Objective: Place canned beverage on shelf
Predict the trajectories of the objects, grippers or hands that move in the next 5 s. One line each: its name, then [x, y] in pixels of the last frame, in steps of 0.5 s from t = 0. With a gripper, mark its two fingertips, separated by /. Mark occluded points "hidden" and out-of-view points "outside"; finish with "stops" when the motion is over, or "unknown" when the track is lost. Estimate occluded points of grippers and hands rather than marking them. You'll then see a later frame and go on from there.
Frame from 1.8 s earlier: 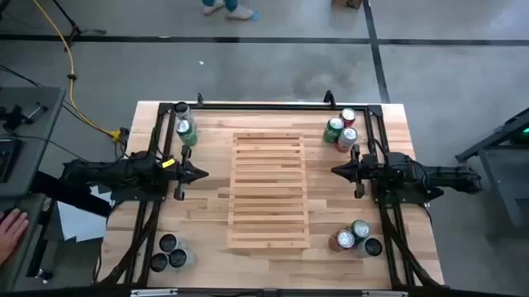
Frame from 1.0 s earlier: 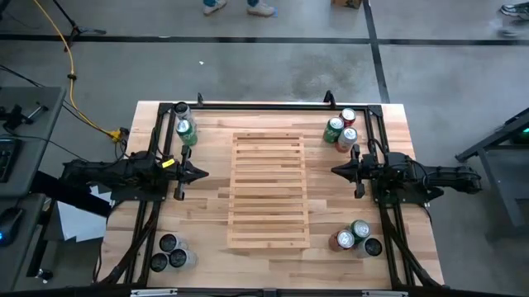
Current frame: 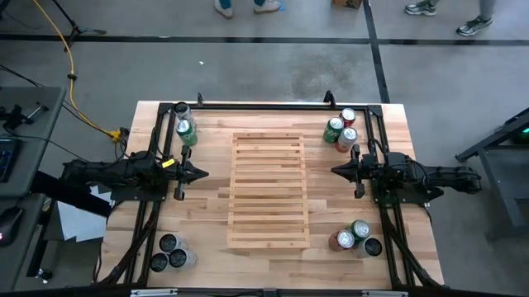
robot's right gripper: [331, 170]/[331, 170] [331, 170]/[331, 170] [331, 170]/[331, 170] [331, 170]/[331, 170] [331, 170]/[331, 170] [331, 170]/[331, 170] [331, 170]/[331, 170] [331, 170]/[331, 170] [370, 130]/[370, 130] [351, 109]/[352, 109] [349, 123]/[364, 121]

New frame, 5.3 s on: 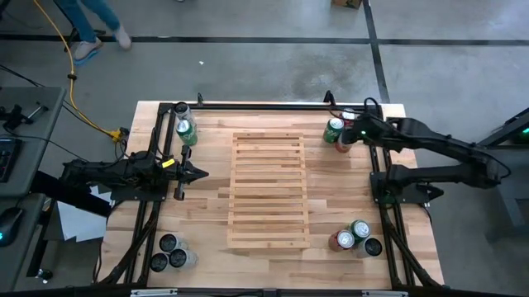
silver and red soda can: [346, 140] [346, 140] [346, 140] [346, 143] [335, 150] [317, 144] [299, 138] [292, 137] stops
robot's right gripper: [347, 131]/[363, 131] [341, 135]/[357, 132] [341, 138]/[355, 131] [344, 140]/[355, 134] [337, 146]/[345, 138] [302, 138]/[310, 126] [291, 136]/[301, 124] [290, 138]/[301, 124] stops

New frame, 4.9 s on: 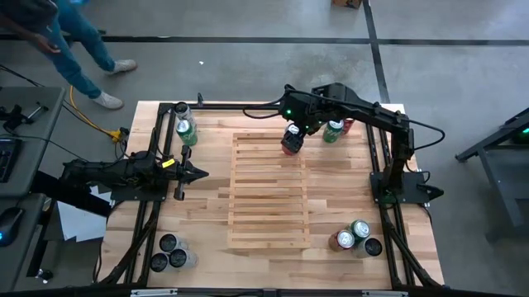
robot's left gripper: [208, 175]/[208, 175] [208, 175]/[208, 175] [208, 175]/[208, 175] [208, 175]/[208, 175] [208, 175]/[208, 175] [208, 175]/[208, 175] [208, 175]/[208, 175] [208, 175]/[208, 175] [208, 175]/[208, 175] [199, 166]/[199, 166] [191, 134]/[191, 135]
robot's right gripper: [289, 140]/[300, 125] [289, 140]/[300, 124] [288, 141]/[301, 123] [288, 142]/[300, 123] [286, 138]/[298, 119] [305, 120]/[318, 100] [344, 119]/[363, 105] [332, 124]/[348, 113] [327, 114]/[342, 109] stops

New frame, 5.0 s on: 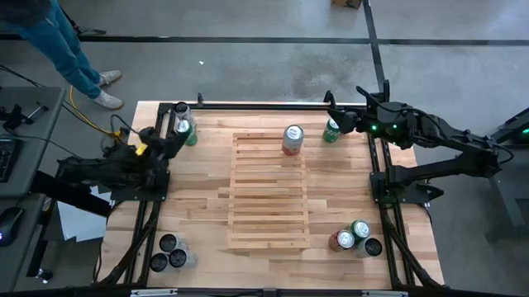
green soda can: [187, 133] [187, 133] [187, 133] [187, 133] [187, 133] [188, 133] [189, 133] [189, 133] [190, 133] [190, 133] [198, 132]
robot's left gripper: [191, 134]/[191, 135] [186, 116]/[199, 120] [175, 124]/[191, 123] [174, 126]/[190, 123] [174, 127]/[189, 124] [178, 126]/[193, 122] [176, 126]/[192, 123] [179, 127]/[194, 124] stops

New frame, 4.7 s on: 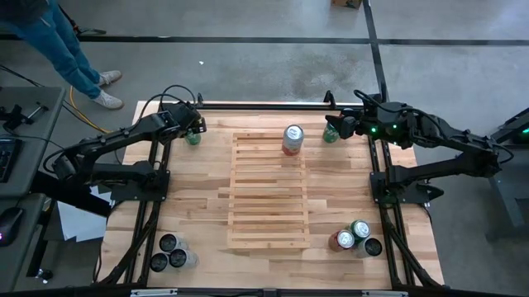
green soda can: [190, 133] [203, 131] [217, 130] [230, 129] [250, 145] [271, 162] [276, 159] stops
robot's left gripper: [181, 129]/[194, 127] [183, 128]/[196, 126] [190, 110]/[202, 111] [221, 119]/[229, 130] [262, 148]/[267, 163] [272, 153]/[277, 169] [272, 146]/[278, 161] [274, 143]/[281, 163] [256, 122]/[263, 143] [259, 150]/[259, 150] [263, 157]/[263, 157]

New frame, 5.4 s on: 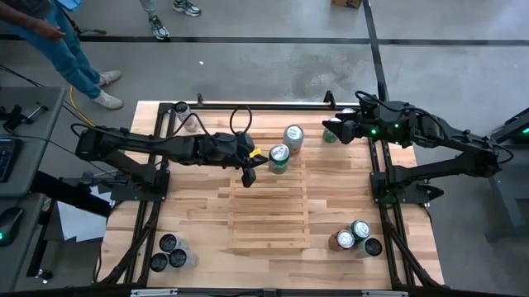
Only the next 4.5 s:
green soda can: [279, 159] [283, 158] [288, 158] stops
robot's left gripper: [268, 160]/[268, 160] [273, 161]/[273, 161] [277, 161]/[277, 161] [280, 160]/[280, 160] [281, 159]/[281, 159] [248, 137]/[248, 137] [205, 112]/[206, 114] [199, 105]/[206, 115] stops
robot's right gripper: [322, 122]/[334, 116] [322, 122]/[334, 116] [322, 122]/[334, 116] [322, 122]/[334, 116] [322, 122]/[334, 116] [322, 121]/[333, 114] [322, 120]/[333, 113] [322, 125]/[334, 118] [345, 116]/[365, 120] [329, 115]/[350, 118]

